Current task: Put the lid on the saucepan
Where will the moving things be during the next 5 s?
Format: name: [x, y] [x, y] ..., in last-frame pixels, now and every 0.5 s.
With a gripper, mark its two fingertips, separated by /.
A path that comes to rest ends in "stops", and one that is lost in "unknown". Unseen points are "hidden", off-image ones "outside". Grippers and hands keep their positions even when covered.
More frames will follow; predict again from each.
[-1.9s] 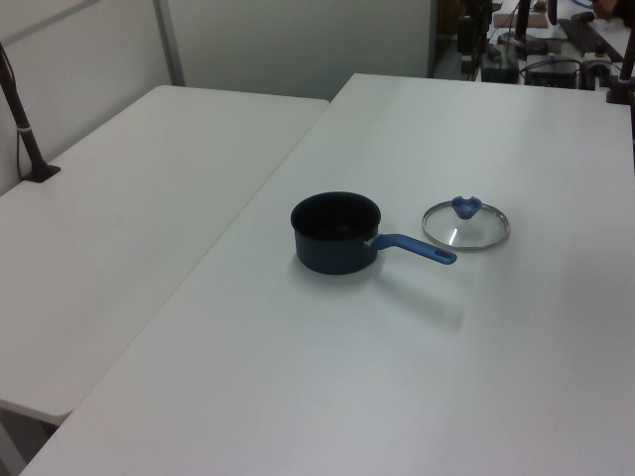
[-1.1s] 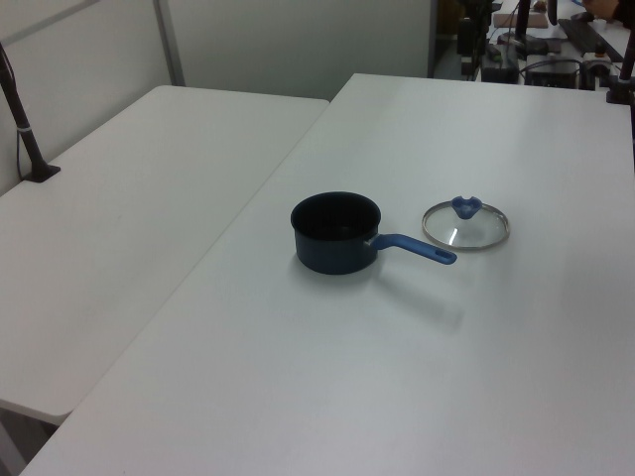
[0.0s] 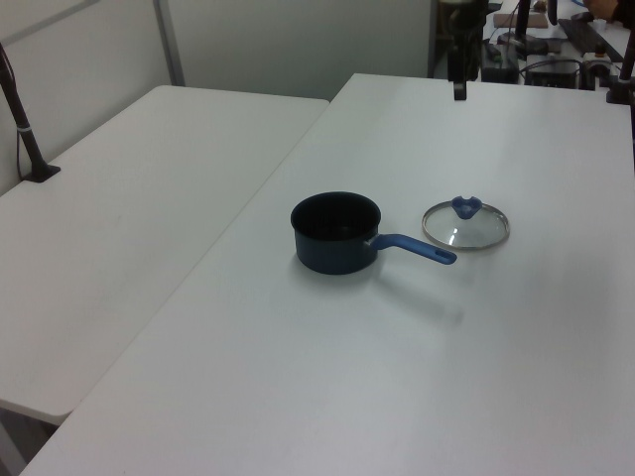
gripper: [472, 81]/[461, 101] [465, 142]/[460, 165] [467, 179]/[471, 203] [471, 190]/[475, 212] [467, 196]/[470, 218] [471, 205]/[473, 221] [471, 205]/[473, 221] [467, 196]/[471, 220] [463, 199]/[466, 219] stops

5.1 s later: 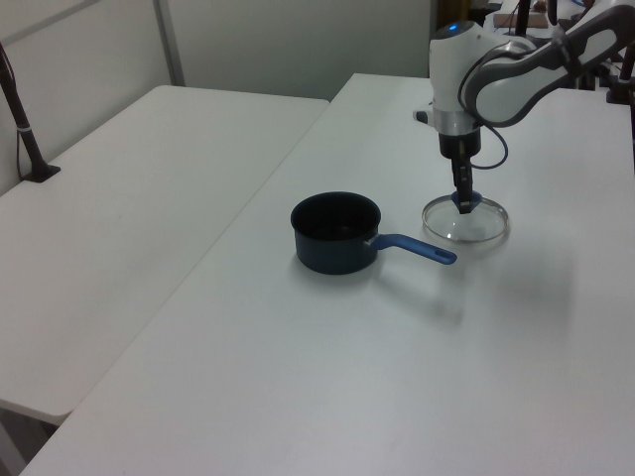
glass lid with blue knob: [465, 217] [471, 196] [460, 170] [434, 166] [407, 172] [379, 174] [356, 180] [347, 189] [337, 197] [336, 204] [337, 209]
gripper: [463, 198]/[465, 214] [469, 175]/[472, 190] [459, 149]/[461, 164] [430, 138]/[430, 152] [409, 150]/[406, 164] [382, 153]/[378, 167] [360, 158]/[355, 173] [352, 166]/[346, 181] [343, 175]/[337, 191] [342, 182]/[335, 198] [341, 188]/[335, 204]

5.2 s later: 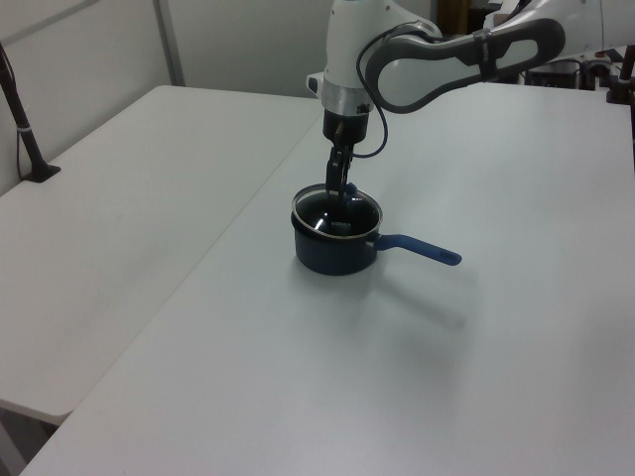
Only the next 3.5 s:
gripper: [340, 189]/[334, 204] [338, 191]/[332, 207] [333, 196]/[326, 211] [334, 196]/[326, 214] [337, 197]/[325, 222] [347, 174]/[336, 197] [413, 126]/[402, 148] [480, 91]/[469, 112]

